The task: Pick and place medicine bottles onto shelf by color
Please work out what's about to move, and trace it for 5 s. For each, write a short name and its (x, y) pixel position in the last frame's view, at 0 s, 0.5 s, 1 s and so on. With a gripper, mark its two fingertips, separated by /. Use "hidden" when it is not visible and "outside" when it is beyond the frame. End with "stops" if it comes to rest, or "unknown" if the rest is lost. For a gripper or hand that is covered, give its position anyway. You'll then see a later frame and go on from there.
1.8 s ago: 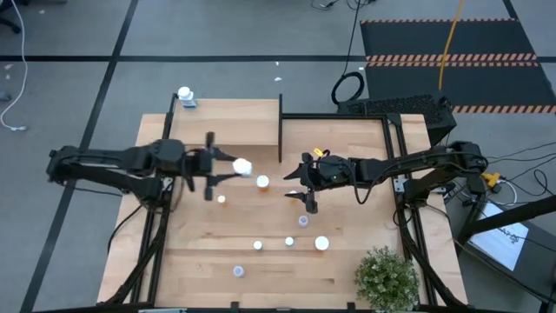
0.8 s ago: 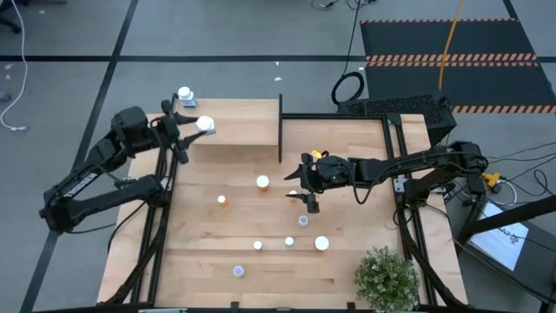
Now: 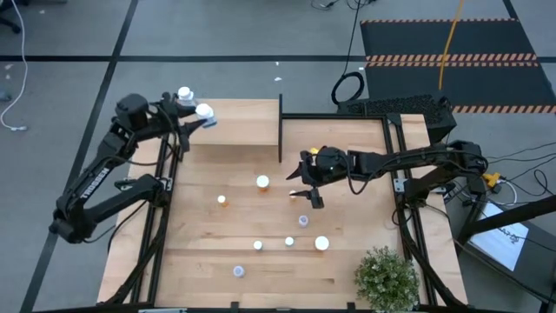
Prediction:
white bottle with blue label: (206, 116) (213, 128) (220, 140) (227, 150) (235, 154) (243, 158) (251, 170) (253, 152) (250, 145) (247, 140) (244, 136)
robot's left gripper: (203, 111)/(207, 120) (217, 126)/(218, 136) (217, 142)/(214, 155) (226, 142)/(224, 156) (237, 143)/(235, 157) (235, 143)/(232, 159) (220, 137)/(218, 158) (233, 128)/(235, 145) (241, 125)/(249, 142) (238, 130)/(250, 146) (238, 131)/(250, 145)
robot's right gripper: (289, 194)/(286, 180) (274, 171)/(273, 155) (251, 160)/(247, 147) (250, 152)/(243, 139) (252, 158)/(243, 145) (252, 162)/(244, 151) (263, 172)/(253, 165) (263, 152)/(255, 145) (254, 148)/(250, 135) (253, 146)/(250, 132) (252, 143)/(249, 129)

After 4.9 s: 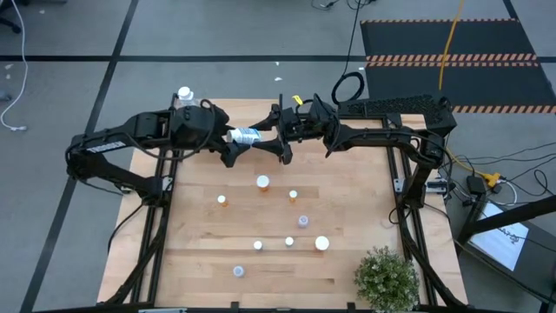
white bottle with blue label: (244, 136) (243, 136) (236, 139) (218, 139) (205, 130) (193, 122) (185, 117) stops
robot's left gripper: (238, 130)/(251, 145) (240, 134)/(249, 144) (234, 136)/(242, 147) (213, 136)/(224, 144) (190, 128)/(203, 133) (180, 122)/(193, 126) (174, 120)/(188, 122) (176, 122)/(190, 124) (174, 120)/(190, 123) (174, 119)/(189, 122) (174, 116)/(189, 119)
robot's right gripper: (252, 143)/(249, 129) (252, 144)/(249, 129) (254, 151)/(251, 135) (276, 158)/(274, 140) (301, 156)/(300, 136) (308, 150)/(309, 129) stops

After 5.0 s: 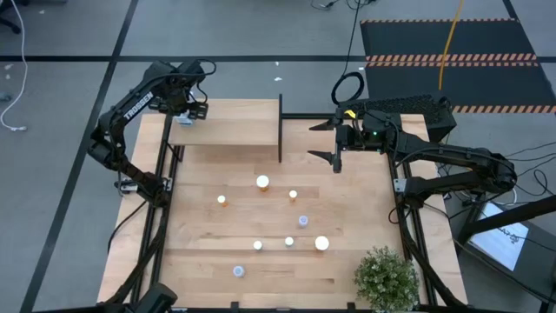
robot's left gripper: (174, 116)/(189, 119) (174, 115)/(189, 118) (174, 114)/(191, 117) (168, 95)/(186, 99) (207, 113)/(220, 126) (234, 144)/(243, 161) (251, 170)/(253, 183) (257, 177)/(258, 190) (253, 178)/(254, 191) stops
robot's right gripper: (308, 150)/(309, 129) (308, 150)/(309, 129) (308, 150)/(309, 129) (307, 150)/(309, 129) (307, 147)/(309, 126) (306, 152)/(309, 135) (307, 172)/(312, 157) (299, 186)/(302, 170) (292, 194)/(296, 177) (292, 196)/(295, 182) (291, 199)/(293, 185)

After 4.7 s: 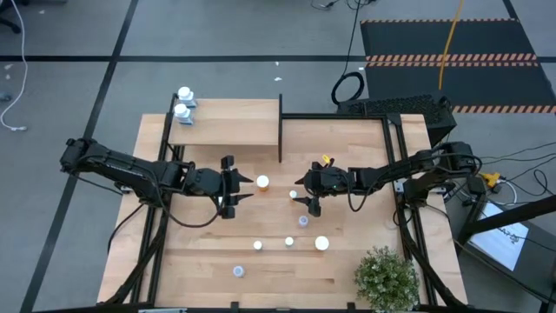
small orange bottle with white cap: (293, 196) (293, 196) (293, 196) (290, 191) (287, 185) (282, 165) (276, 138) (266, 117) (256, 96) (248, 90) (244, 100)
robot's left gripper: (253, 182)/(254, 194) (254, 182)/(254, 194) (254, 182)/(254, 194) (254, 182)/(254, 194) (253, 182)/(253, 194) (241, 176)/(242, 188) (236, 179)/(236, 191) (238, 175)/(239, 187) (238, 179)/(240, 190) (235, 167)/(238, 178) (230, 127)/(236, 138)
robot's right gripper: (292, 198)/(294, 184) (290, 202)/(291, 188) (289, 201)/(290, 190) (289, 198)/(290, 192) (285, 191)/(285, 184) (275, 175)/(275, 167) (272, 139)/(274, 132) (274, 107)/(276, 101) (263, 91)/(265, 84) (242, 88)/(243, 82) (244, 102)/(245, 96)

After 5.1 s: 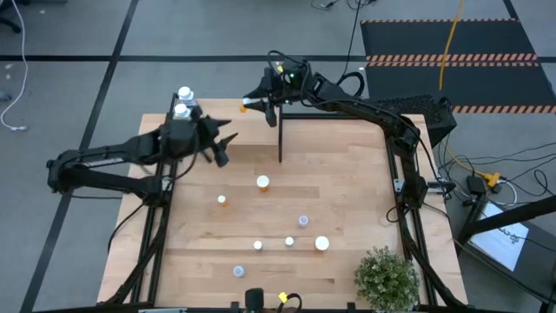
small orange bottle with white cap: (244, 104) (244, 110) (242, 113) (242, 114) (243, 115) (248, 119) (254, 125) (261, 131) (260, 133) stops
robot's left gripper: (232, 121)/(238, 133) (240, 109)/(248, 124) (243, 111)/(248, 119) (243, 112)/(247, 118) (242, 115)/(246, 120) (253, 121)/(256, 126) (258, 130)/(260, 136) (265, 132)/(267, 138) (264, 134)/(266, 140) (263, 132)/(266, 143) (249, 130)/(254, 145)
robot's right gripper: (244, 106)/(245, 99) (244, 113)/(244, 106) (243, 114)/(243, 107) (243, 114)/(243, 107) (256, 125)/(255, 110) (247, 142)/(246, 128) (253, 142)/(253, 130) (254, 145)/(253, 135) (254, 144)/(254, 137) stops

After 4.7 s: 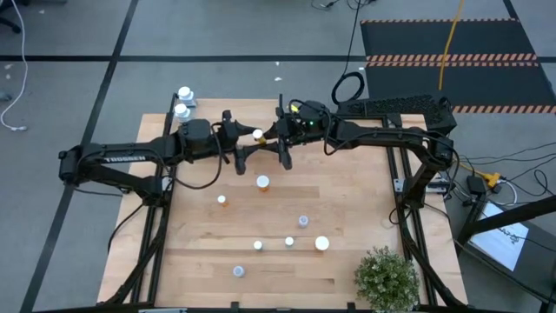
small orange bottle with white cap: (260, 136) (260, 136) (261, 136) (261, 136) (261, 137) (256, 133) (247, 127) (225, 108) hidden hidden hidden
robot's left gripper: (261, 131)/(265, 144) (245, 126)/(250, 141) (261, 124)/(266, 143) (264, 128)/(267, 139) (263, 130)/(265, 138) (262, 130)/(265, 138) (251, 123)/(255, 130) (225, 100)/(231, 105) (205, 89)/(212, 92) stops
robot's right gripper: (256, 145)/(255, 139) (257, 144)/(257, 138) (257, 145)/(257, 139) (258, 146)/(257, 140) (258, 146)/(258, 141) (259, 149)/(258, 141) (268, 155)/(267, 140) (279, 153)/(279, 138) stops

